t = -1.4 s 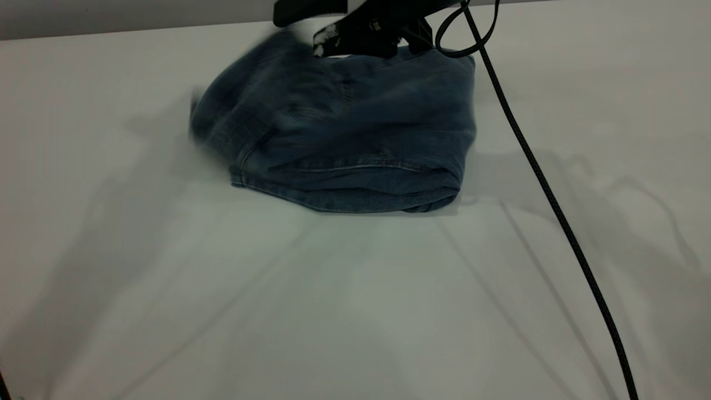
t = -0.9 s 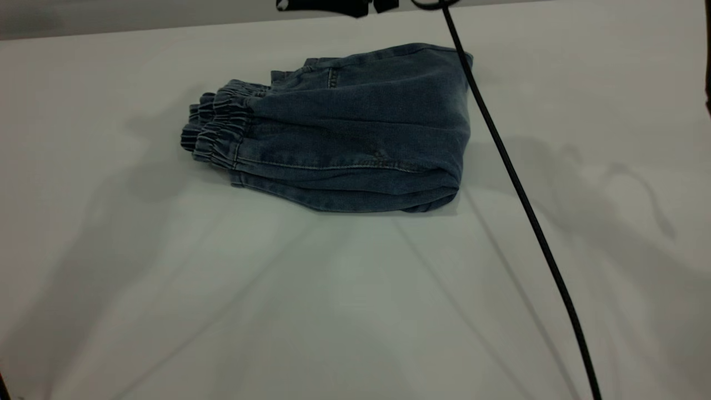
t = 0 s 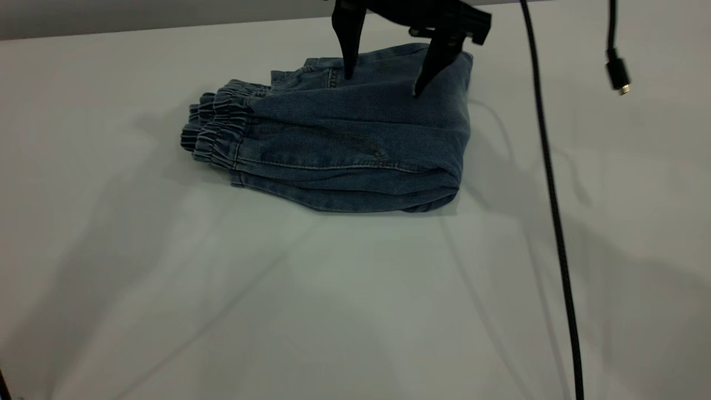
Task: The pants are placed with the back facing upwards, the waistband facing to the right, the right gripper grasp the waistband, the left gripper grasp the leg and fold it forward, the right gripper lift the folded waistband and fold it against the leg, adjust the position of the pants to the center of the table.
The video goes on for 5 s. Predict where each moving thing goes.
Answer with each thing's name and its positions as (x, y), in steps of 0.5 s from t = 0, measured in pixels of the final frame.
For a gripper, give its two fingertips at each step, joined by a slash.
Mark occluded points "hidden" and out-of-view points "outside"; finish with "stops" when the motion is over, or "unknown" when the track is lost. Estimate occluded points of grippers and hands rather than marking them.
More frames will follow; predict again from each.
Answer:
blue denim pants: (345, 131) (347, 132) (349, 132) (351, 141) (353, 155) (342, 168) stops
black robot gripper: (349, 78)/(416, 96) (332, 98)/(391, 122) (315, 118)/(367, 148) (306, 137)/(359, 167) (302, 156)/(361, 180) (284, 175)/(348, 196) (283, 85)/(355, 97) outside outside outside outside

